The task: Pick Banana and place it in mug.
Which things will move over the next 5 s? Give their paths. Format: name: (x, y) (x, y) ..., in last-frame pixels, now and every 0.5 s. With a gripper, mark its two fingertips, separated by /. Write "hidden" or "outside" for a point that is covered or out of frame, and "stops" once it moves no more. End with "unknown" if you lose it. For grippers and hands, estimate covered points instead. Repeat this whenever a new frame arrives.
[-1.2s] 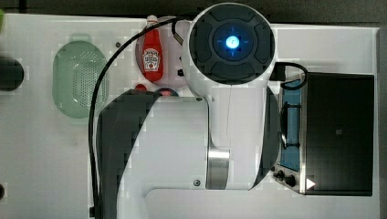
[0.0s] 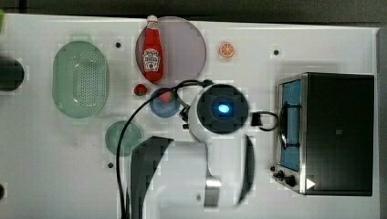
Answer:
gripper: (220, 144)/(194, 122) (214, 143)/(189, 129) (218, 126)/(194, 115) (212, 140)/(191, 130) (209, 131)/(195, 124) (204, 126)/(193, 121) (209, 137)/(197, 132) (214, 121)/(198, 114) (165, 125)/(150, 117) (114, 135)/(100, 126) (115, 144)/(104, 136)

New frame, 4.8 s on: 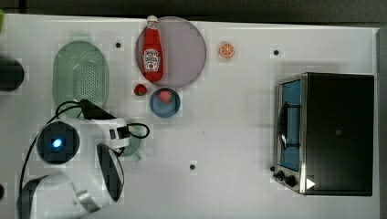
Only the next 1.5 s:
gripper: (114, 141)/(101, 132) (130, 155)/(114, 142) (131, 139)/(110, 121) (142, 133)/(114, 108)

